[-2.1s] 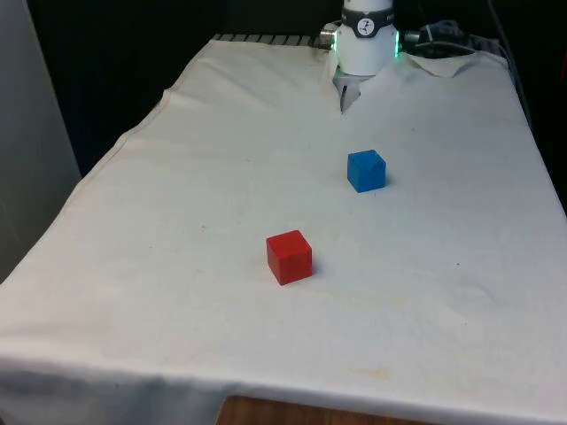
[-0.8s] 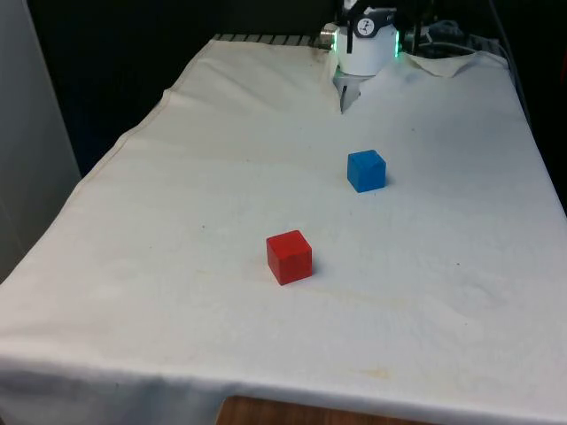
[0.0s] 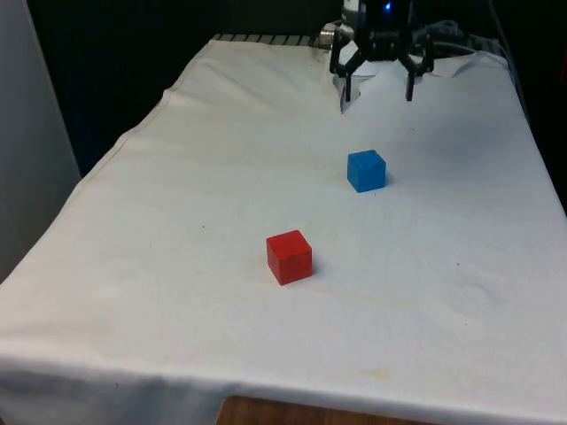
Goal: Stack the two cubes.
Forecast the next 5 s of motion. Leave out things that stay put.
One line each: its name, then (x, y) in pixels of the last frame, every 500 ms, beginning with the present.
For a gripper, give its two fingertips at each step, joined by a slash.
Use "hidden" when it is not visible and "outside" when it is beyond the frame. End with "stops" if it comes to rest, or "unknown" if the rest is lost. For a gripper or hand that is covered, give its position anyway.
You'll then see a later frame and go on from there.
blue cube: (366, 171) (366, 171) (366, 171) (365, 171) (363, 172) (363, 162) (361, 153) (359, 145) (358, 138) (355, 139) (348, 146)
black two-finger gripper: (347, 101)/(408, 100) (339, 124)/(398, 123) (336, 148)/(392, 146) (338, 168)/(389, 164) (343, 180)/(380, 176) (345, 172)/(379, 168) (342, 163)/(378, 160) (340, 156)/(377, 153) (338, 151)/(377, 147) (333, 152)/(375, 148) (326, 159)/(369, 156)

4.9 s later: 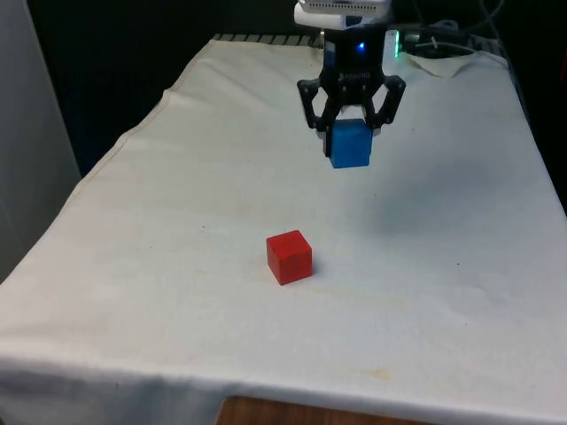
blue cube: (350, 143) (341, 155) (334, 166) (327, 175) (317, 186) (306, 197) (298, 208) (293, 218) (289, 228) stops
black two-finger gripper: (328, 157)/(370, 153) (318, 168)/(362, 166) (310, 180)/(355, 176) (305, 190)/(349, 186) (296, 201)/(340, 195) (285, 212)/(329, 206) (278, 223)/(321, 216) (274, 233)/(317, 226) (269, 242)/(312, 236) stops

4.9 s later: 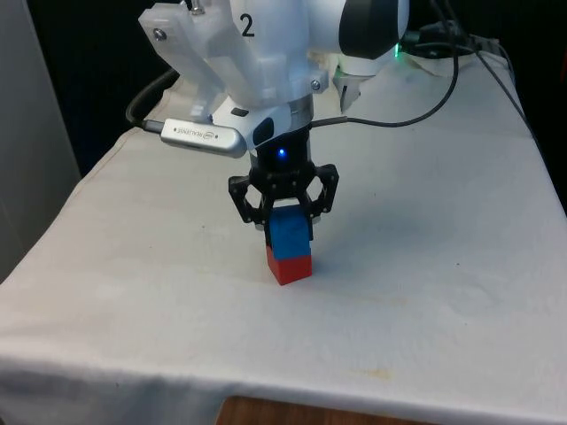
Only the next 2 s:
black two-finger gripper: (268, 246)/(312, 239) (268, 246)/(312, 239) (260, 237)/(320, 229) (256, 219)/(326, 209) (256, 199)/(328, 189)

